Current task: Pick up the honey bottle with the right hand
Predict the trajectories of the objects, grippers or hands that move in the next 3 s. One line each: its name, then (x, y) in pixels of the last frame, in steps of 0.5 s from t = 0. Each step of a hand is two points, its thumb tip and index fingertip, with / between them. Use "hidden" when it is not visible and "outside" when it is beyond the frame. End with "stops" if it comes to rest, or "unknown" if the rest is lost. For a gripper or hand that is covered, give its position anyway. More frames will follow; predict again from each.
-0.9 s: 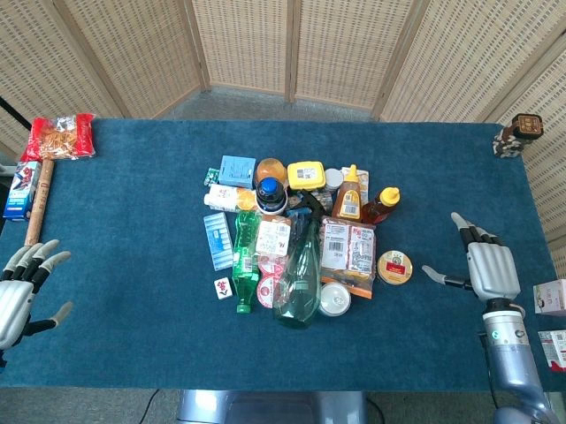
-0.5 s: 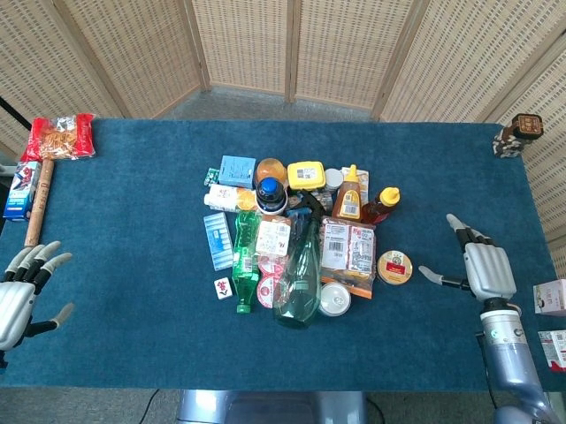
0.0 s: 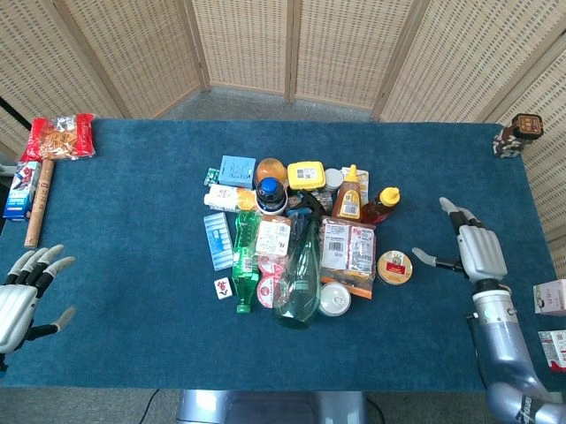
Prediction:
dark honey bottle with yellow cap: (380, 206) (380, 206) (380, 206) (379, 205) (378, 207) (393, 208) (402, 197)
left hand: (74, 308)/(74, 259) (68, 311)/(68, 260) (66, 308)/(66, 258) (57, 310)/(55, 260) (49, 312)/(45, 261) (51, 311)/(48, 261) (59, 310)/(56, 260)
right hand: (414, 250)/(441, 199) (395, 233)/(419, 185) (381, 226)/(402, 182) (370, 222)/(390, 179) (366, 218)/(385, 172) (383, 214)/(396, 179) (392, 204)/(405, 167)

